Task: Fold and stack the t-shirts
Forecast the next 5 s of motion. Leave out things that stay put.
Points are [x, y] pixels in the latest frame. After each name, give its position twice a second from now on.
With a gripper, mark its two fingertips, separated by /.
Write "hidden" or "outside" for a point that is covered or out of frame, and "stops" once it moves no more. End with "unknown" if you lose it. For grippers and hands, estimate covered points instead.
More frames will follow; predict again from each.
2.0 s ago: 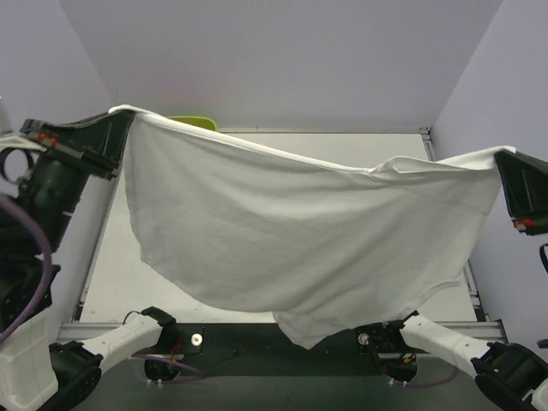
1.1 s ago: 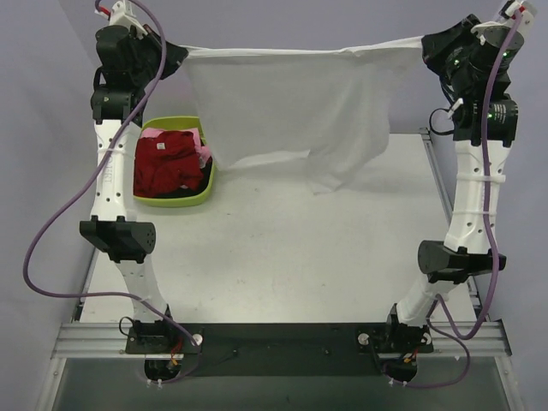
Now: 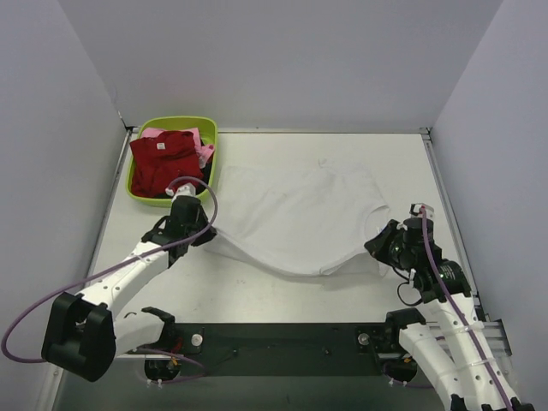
white t-shirt: [301, 218] [301, 227] [301, 228] [301, 228] [301, 226] [301, 217] [302, 201] [303, 196] stops
green basket of clothes: [173, 161] [173, 161] [173, 161] [173, 161] [173, 161] [173, 161] [168, 160] [166, 160] [166, 160] [166, 160] [153, 159]
robot's left gripper: [215, 231]/[215, 231] [197, 245]/[209, 238] [202, 232]/[223, 221] [228, 203]/[250, 195] [228, 210]/[250, 204] [231, 195]/[252, 189] [228, 177]/[247, 169] [224, 179]/[245, 170] [212, 167]/[235, 161] [230, 157]/[253, 151] [206, 167]/[228, 161]
robot's right gripper: [366, 245]/[368, 246] [363, 261]/[385, 271] [351, 232]/[374, 244] [337, 218]/[360, 228] [333, 221]/[355, 230] [332, 205]/[353, 213] [337, 180]/[357, 190] [336, 168]/[360, 176] [325, 174]/[352, 179] [325, 175]/[352, 180] [317, 178]/[344, 182]

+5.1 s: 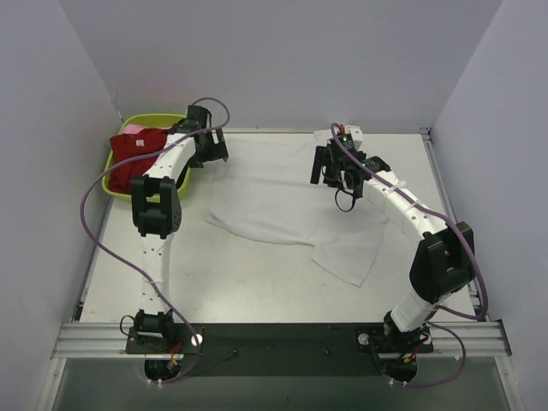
robot's left gripper: [202, 167]/[224, 161] [194, 166]/[216, 158] [201, 202]/[227, 195] [199, 220]/[223, 212] [210, 219]/[219, 214] [211, 215]/[219, 211] [214, 206]/[218, 204] [207, 210]/[225, 201] [206, 197]/[225, 187] [213, 199]/[228, 191] [218, 200]/[229, 196]
robot's right gripper: [316, 179]/[343, 183] [312, 189]/[339, 192] [320, 215]/[349, 215] [318, 225]/[347, 224] [320, 227]/[349, 226] [318, 228]/[347, 227] [317, 228]/[345, 227] [317, 229]/[345, 227] [315, 230]/[343, 228] [313, 232]/[342, 230] [313, 235]/[341, 232]

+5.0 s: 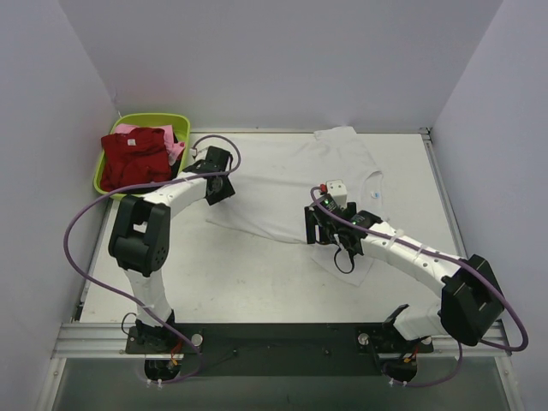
white t-shirt: [303, 195] [303, 195] [303, 195] [303, 195] [302, 196] [300, 200] [295, 207] stops
robot's left gripper: [218, 200]/[229, 195] [218, 203]/[228, 199] [216, 208]/[225, 204] [220, 206]/[221, 205] [213, 207]/[213, 207] [207, 244]/[207, 244] [197, 247]/[197, 247] [195, 252]/[195, 252] stops
robot's right gripper: [314, 235]/[342, 232] [313, 236]/[341, 233] [312, 236]/[340, 233] [311, 236]/[339, 233] [308, 238]/[336, 235] [307, 250]/[335, 245] [333, 265]/[361, 268] [342, 287]/[366, 294] [342, 292]/[357, 299] [343, 290]/[355, 296] [349, 290]/[351, 291]

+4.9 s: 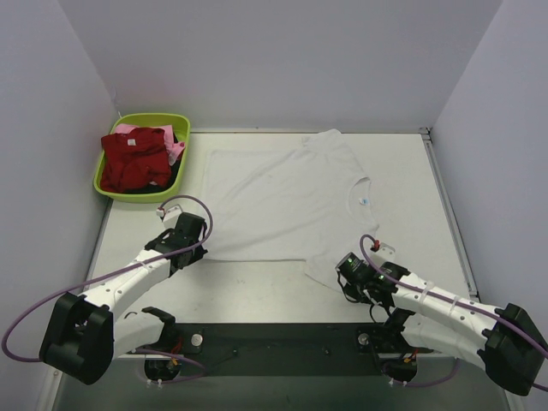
robot's left gripper: [196, 253]/[196, 253] [193, 251]/[193, 251] [189, 253]/[189, 253] [190, 246]/[190, 246] [191, 232]/[191, 232] [196, 229]/[196, 229] [197, 223]/[197, 223] [196, 223]/[196, 223] [195, 224]/[195, 224] [185, 230]/[207, 217] [193, 225]/[217, 211]
robot's right gripper: [349, 291]/[351, 292] [358, 285]/[360, 286] [371, 263]/[373, 265] [374, 255]/[377, 256] [368, 241]/[371, 242] [360, 224]/[362, 225] [348, 208]/[350, 209] [339, 201]/[341, 201] [334, 201]/[337, 201] [328, 194]/[352, 200] [305, 197]/[333, 201]

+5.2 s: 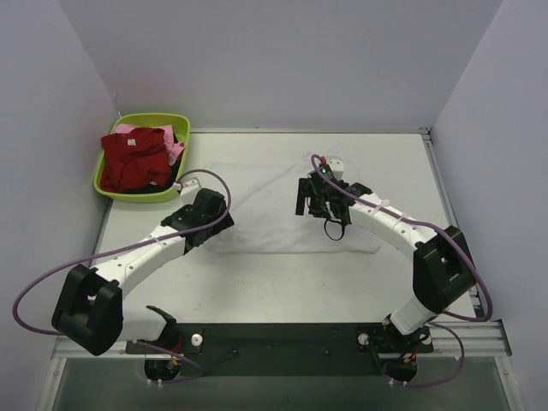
robot's left gripper: [200, 231]/[225, 219] [181, 232]/[206, 218] [182, 237]/[207, 223] [193, 226]/[216, 214] [198, 223]/[211, 216] [198, 224]/[209, 217] [203, 223]/[207, 221] [205, 220]/[205, 220] [204, 226]/[204, 226] [197, 237]/[200, 235] [196, 241]/[200, 239]
robot's right gripper: [301, 210]/[329, 212] [288, 221]/[316, 221] [262, 222]/[289, 219] [282, 218]/[310, 215] [288, 219]/[316, 217] [287, 223]/[315, 220] [287, 223]/[315, 220] [287, 223]/[315, 220] [291, 231]/[319, 228] [292, 237]/[319, 235] [296, 235]/[323, 234]

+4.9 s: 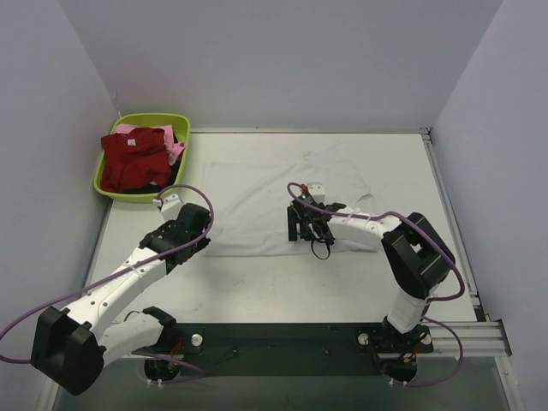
robot's left gripper: [196, 241]/[201, 238] [195, 243]/[199, 241] [193, 243]/[205, 237] [194, 242]/[206, 236] [194, 241]/[205, 236] [193, 241]/[204, 236] [194, 242]/[205, 237] [194, 236]/[205, 230] [193, 238]/[204, 233] [198, 231]/[208, 226] [203, 229]/[209, 225]
robot's right gripper: [296, 236]/[322, 234] [323, 194]/[350, 199] [328, 195]/[348, 199] [329, 196]/[341, 199] [333, 196]/[341, 198] [333, 196]/[337, 197] [336, 196]/[338, 197] [340, 188]/[343, 189] [344, 189]/[347, 189] [353, 183]/[355, 183] [350, 184]/[352, 184]

